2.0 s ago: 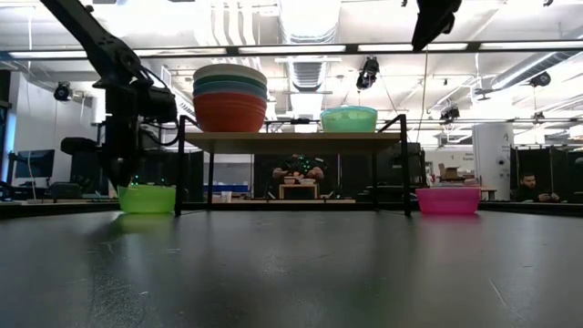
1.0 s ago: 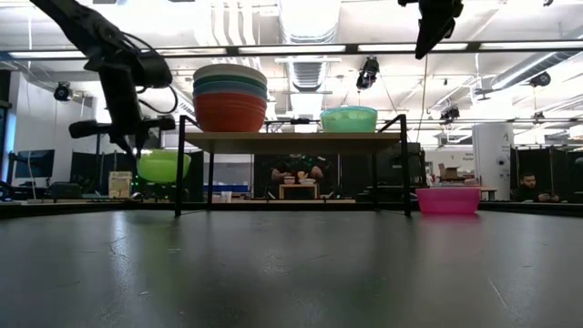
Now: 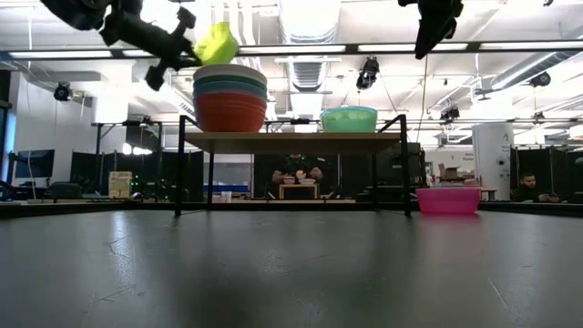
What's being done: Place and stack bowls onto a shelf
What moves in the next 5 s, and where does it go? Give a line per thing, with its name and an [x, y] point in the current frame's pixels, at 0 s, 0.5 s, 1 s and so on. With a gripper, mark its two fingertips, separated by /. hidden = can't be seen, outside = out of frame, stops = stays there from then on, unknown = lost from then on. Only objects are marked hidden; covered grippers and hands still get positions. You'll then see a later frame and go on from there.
lime green bowl: [216, 46] [243, 33] [271, 20] [312, 5] [332, 1] [353, 0] hidden hidden [341, 0] [355, 2] [374, 20]
left gripper: [201, 64]/[202, 60] [225, 40]/[227, 36] [250, 15]/[252, 11] outside outside outside outside outside outside outside outside

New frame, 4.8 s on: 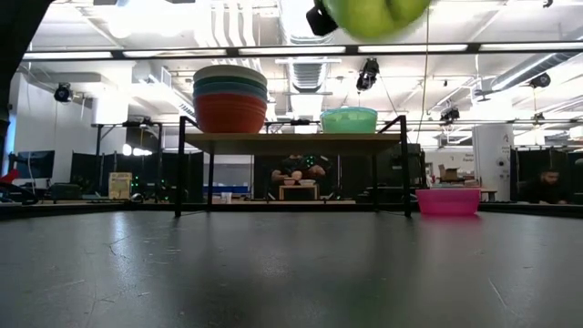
lime green bowl: [376, 5] [370, 43] [356, 81] [346, 114] stops
right gripper: outside [387, 26]/[386, 21] [354, 74]/[357, 70] [343, 108]/[346, 106] [354, 99]/[357, 95] [364, 89]/[368, 85] [387, 95]/[389, 91] [427, 126]/[426, 124] [452, 159]/[448, 157] [453, 182]/[447, 180] [451, 188]/[451, 186]

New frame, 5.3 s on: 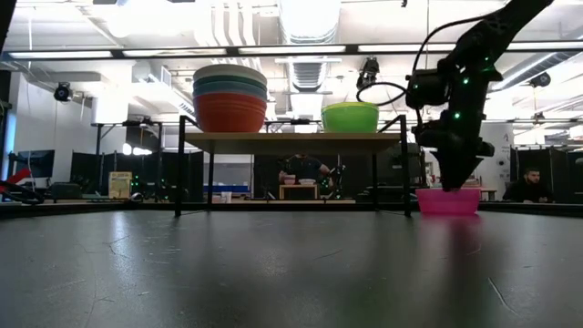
pink bowl: [448, 200] [453, 201] [475, 198] [475, 171] [424, 94] [384, 85] [356, 87] [349, 97] [348, 110] stops
right gripper: [447, 191]/[456, 190] [455, 209]/[457, 205] [461, 202]/[465, 200] [455, 171]/[459, 169] [406, 88]/[410, 86] [370, 83]/[374, 80] [345, 89]/[349, 87] [340, 93]/[349, 90] [348, 71]/[362, 66] [373, 50]/[375, 44] [391, 64]/[389, 56]

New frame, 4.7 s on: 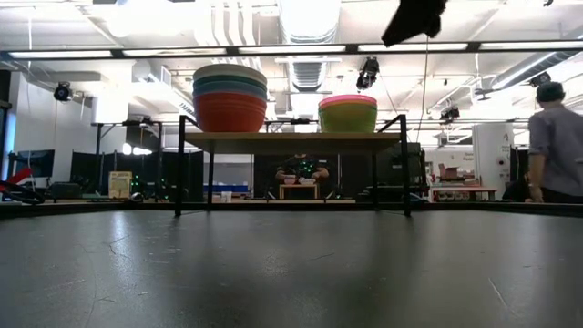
left gripper: outside outside outside [165, 123]/[161, 115] [164, 139]/[161, 133] [167, 144]/[164, 139] [168, 117]/[164, 107] [161, 65]/[155, 48] [145, 27]/[136, 5] [139, 27]/[130, 5] [138, 27]/[128, 5]
right gripper: [385, 46]/[383, 39] [395, 76]/[393, 68] [405, 105]/[404, 97] [416, 131]/[414, 122] [421, 141]/[420, 131] [422, 142]/[421, 132] [422, 128]/[421, 118] [429, 85]/[430, 73] [449, 42]/[453, 28] [460, 27]/[466, 12] [460, 26]/[467, 11]

